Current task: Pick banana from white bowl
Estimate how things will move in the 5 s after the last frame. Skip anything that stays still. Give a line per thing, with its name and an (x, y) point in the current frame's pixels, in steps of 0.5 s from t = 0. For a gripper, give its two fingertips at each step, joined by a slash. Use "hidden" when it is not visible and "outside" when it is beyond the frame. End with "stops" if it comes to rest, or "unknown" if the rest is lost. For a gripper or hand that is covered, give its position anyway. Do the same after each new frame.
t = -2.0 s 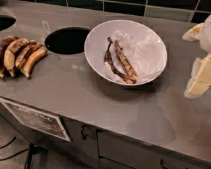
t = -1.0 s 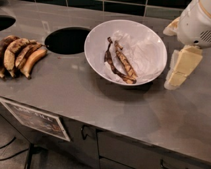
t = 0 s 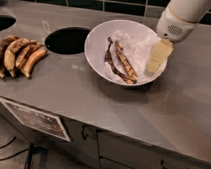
robot gripper with yellow fingers: (148, 74)/(159, 33) (144, 73)/(157, 33) (138, 68)/(152, 29) (133, 64)/(147, 28) (130, 63)/(144, 29) (127, 65)/(143, 32) (123, 65)/(140, 35) (118, 64)/(136, 40) (118, 64)/(134, 44) (120, 65)/(134, 47) (122, 65)/(134, 50)

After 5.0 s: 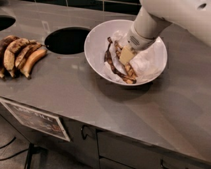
brown spotted yellow banana: (126, 62) (126, 62) (126, 62) (126, 62) (126, 62) (126, 62) (125, 63) (124, 63) (124, 63) (131, 59) (137, 52)
robot gripper with yellow fingers: (122, 65)/(134, 50) (121, 66)/(133, 51) (120, 67)/(132, 52) (120, 68)/(132, 54) (120, 70)/(131, 56) (119, 71)/(131, 57) (119, 72)/(130, 59) (122, 70)/(128, 61) (123, 69)/(127, 62) (127, 63)/(132, 57) (133, 55)/(137, 49)

